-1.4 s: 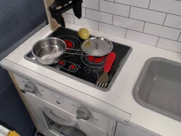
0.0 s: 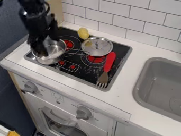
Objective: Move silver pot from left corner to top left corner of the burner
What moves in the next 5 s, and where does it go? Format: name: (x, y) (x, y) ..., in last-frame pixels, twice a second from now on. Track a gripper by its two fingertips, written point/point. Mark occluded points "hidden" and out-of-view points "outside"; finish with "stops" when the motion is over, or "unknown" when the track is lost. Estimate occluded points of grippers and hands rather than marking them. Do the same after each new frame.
silver pot: (50, 51) (50, 51) (50, 51) (50, 50) (51, 48) (44, 41) (42, 37) (47, 36) (53, 35) (58, 34) (60, 34)
black robot gripper: (46, 56)/(57, 41) (43, 59)/(52, 48) (41, 63)/(48, 55) (41, 62)/(45, 57) (41, 58)/(44, 57) (31, 47)/(34, 45) (26, 40)/(29, 37) (30, 39)/(33, 37) (37, 37)/(40, 35) (42, 38)/(46, 36) (43, 39)/(49, 36)

